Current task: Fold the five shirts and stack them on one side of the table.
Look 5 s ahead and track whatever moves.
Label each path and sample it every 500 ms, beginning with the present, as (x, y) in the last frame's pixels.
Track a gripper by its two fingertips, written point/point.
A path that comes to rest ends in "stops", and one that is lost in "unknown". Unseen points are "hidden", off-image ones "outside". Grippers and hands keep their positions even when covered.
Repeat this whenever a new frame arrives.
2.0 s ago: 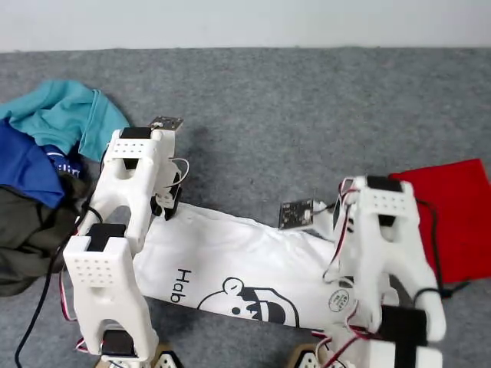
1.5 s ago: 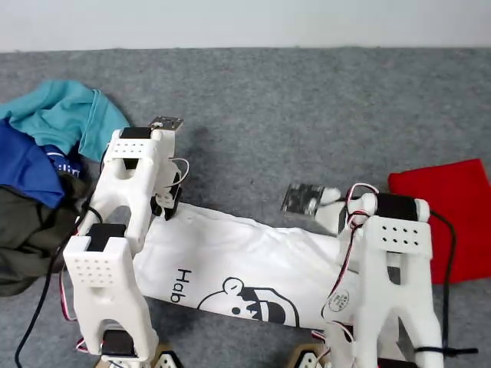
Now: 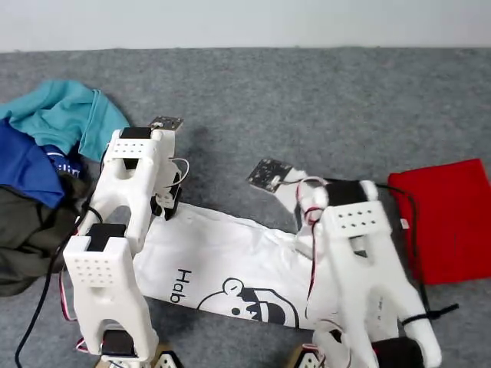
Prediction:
white printed shirt: (265, 272) (265, 272) (265, 272) (265, 272) (265, 272) (265, 272) (270, 258) (275, 243) (278, 235) stops
left gripper: (167, 220)/(161, 217) (167, 220)/(161, 217) (167, 220)/(161, 217) (167, 220)/(161, 217) (167, 220)/(161, 217) (167, 220)/(161, 217) (167, 220)/(161, 217) (167, 220)/(161, 217) (168, 223)/(159, 220) (170, 232)/(152, 228) (172, 240)/(146, 236)
right gripper: (307, 232)/(300, 249) (290, 253)/(284, 266) (315, 232)/(307, 246) (358, 234)/(349, 249) (359, 253)/(349, 267) (348, 271)/(344, 277) (355, 242)/(351, 248) (362, 212)/(358, 218) (368, 196)/(362, 204) (370, 200)/(361, 212) (372, 203)/(361, 220)

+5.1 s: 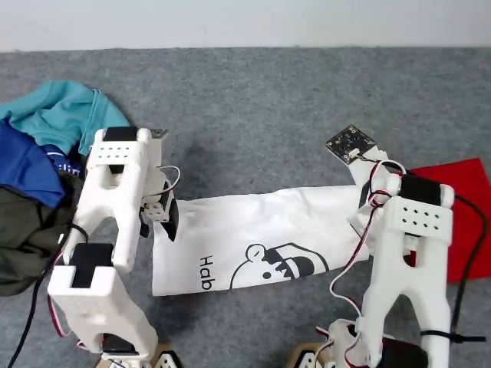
white printed shirt: (278, 235) (278, 235) (275, 236) (219, 233) (236, 230) (253, 227) (266, 227) (271, 229) (276, 232) stops
left gripper: (173, 241)/(145, 238) (175, 251)/(149, 248) (168, 251)/(160, 248) (108, 225)/(101, 224) (175, 224)/(169, 222) (242, 223)/(236, 220) (291, 225)/(286, 221) (314, 231)/(308, 226) (333, 238)/(326, 230) (335, 230)/(319, 213) (303, 158)/(264, 142)
right gripper: (373, 204)/(361, 222) (371, 211)/(358, 229) (371, 211)/(358, 229) (371, 211)/(358, 229) (390, 221)/(377, 236) (409, 231)/(395, 243) (421, 238)/(406, 248) (421, 238)/(407, 248) (422, 238)/(407, 248) (420, 238)/(405, 249) (398, 229)/(384, 242)

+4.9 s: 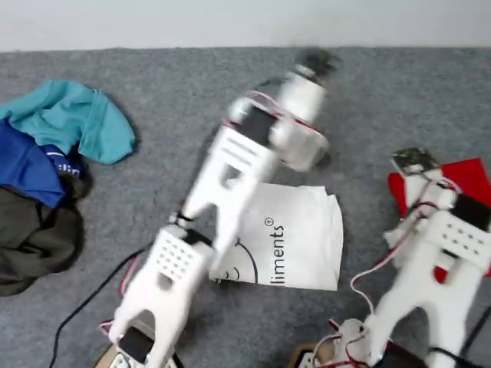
white printed shirt: (276, 235) (276, 235) (277, 235) (291, 215) (314, 181) (346, 172) (391, 200) (436, 228) (454, 240) stops
left gripper: (324, 166)/(287, 147) (221, 127)/(174, 122) (173, 119)/(124, 120) (168, 124)/(121, 125) (168, 124)/(121, 125) (170, 126)/(123, 127) (175, 131)/(128, 131) (179, 135)/(133, 135) (177, 131)/(131, 131) (170, 121)/(124, 123) (163, 110)/(117, 114)
right gripper: (410, 232)/(396, 243) (350, 218)/(336, 237) (318, 226)/(309, 242) (326, 214)/(321, 224) (349, 177)/(343, 184) (379, 172)/(374, 177) (423, 214)/(418, 219) (466, 255)/(462, 261) (483, 256)/(478, 262) (483, 229)/(476, 237) (483, 203)/(473, 211)

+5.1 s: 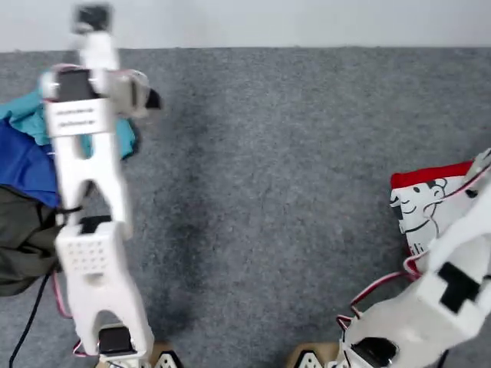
dark olive shirt: (32, 232) (32, 232) (32, 232) (32, 211) (142, 196) (218, 181) (209, 160) (125, 162) (77, 178) (80, 186) (83, 192)
royal blue shirt: (31, 163) (31, 163) (29, 158) (44, 132) (144, 140) (213, 133) (199, 105) (113, 116) (69, 142) (62, 154) (58, 163)
turquoise shirt: (71, 120) (71, 120) (71, 120) (71, 120) (77, 118) (81, 117) stops
left gripper: (162, 108)/(115, 113) (25, 160)/(0, 178) (6, 173)/(0, 178) (38, 123)/(32, 126) (197, 123)/(190, 121) (265, 112)/(258, 108) (164, 88)/(158, 88) (75, 77)/(69, 80) outside outside outside
right gripper: (483, 198)/(473, 206) (427, 157)/(410, 166) (401, 156)/(385, 165) (399, 159)/(383, 169) (398, 172)/(382, 183) (397, 185)/(381, 197) (396, 192)/(379, 205) stops

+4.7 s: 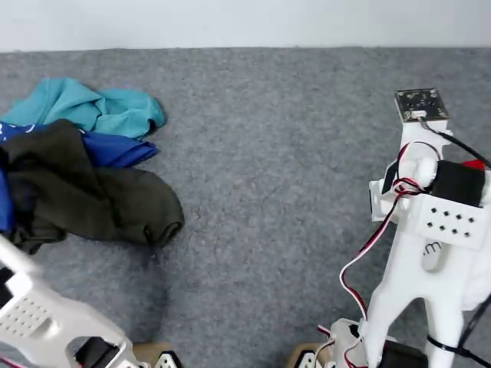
dark olive shirt: (83, 192) (83, 192) (83, 192) (139, 201) (196, 211) (308, 185) (297, 185) (256, 191) (239, 193) stops
left gripper: outside outside (91, 204)/(83, 205) (190, 202)/(183, 200) (288, 201)/(283, 195) (283, 161)/(277, 155) (244, 164)/(236, 159) (196, 177)/(186, 174) (152, 175)/(140, 173) (128, 172)/(116, 172) (124, 173)/(111, 173)
right gripper: (396, 192)/(379, 205) (394, 194)/(377, 207) (393, 196)/(376, 209) (418, 207)/(401, 219) (443, 219)/(427, 228) (466, 231)/(451, 241) (395, 231)/(382, 244) (299, 228)/(289, 245) (245, 223)/(236, 243) (229, 222)/(222, 242) (231, 221)/(225, 236)

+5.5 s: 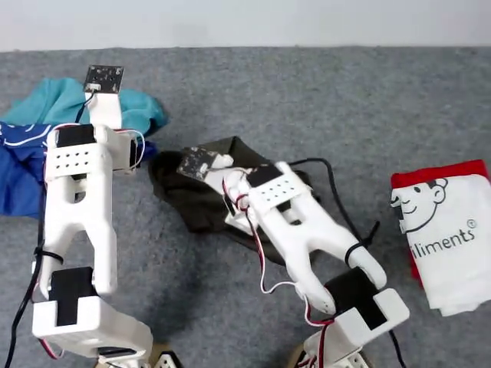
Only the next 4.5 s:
dark olive shirt: (239, 195) (262, 203) (296, 215) (305, 223) (302, 230) (302, 233) (302, 230) stops
left gripper: (124, 173)/(111, 173) (139, 173)/(125, 172) (163, 173)/(145, 169) (205, 186)/(186, 179) (257, 206)/(237, 194) (286, 222)/(268, 209) (284, 219)/(272, 210) (280, 206)/(272, 200) (280, 201)/(274, 195) (279, 199)/(273, 194)
right gripper: (239, 217)/(236, 223) (283, 229)/(278, 235) (353, 267)/(347, 273) (371, 275)/(366, 281) (364, 268)/(359, 274) (361, 265)/(355, 270) stops

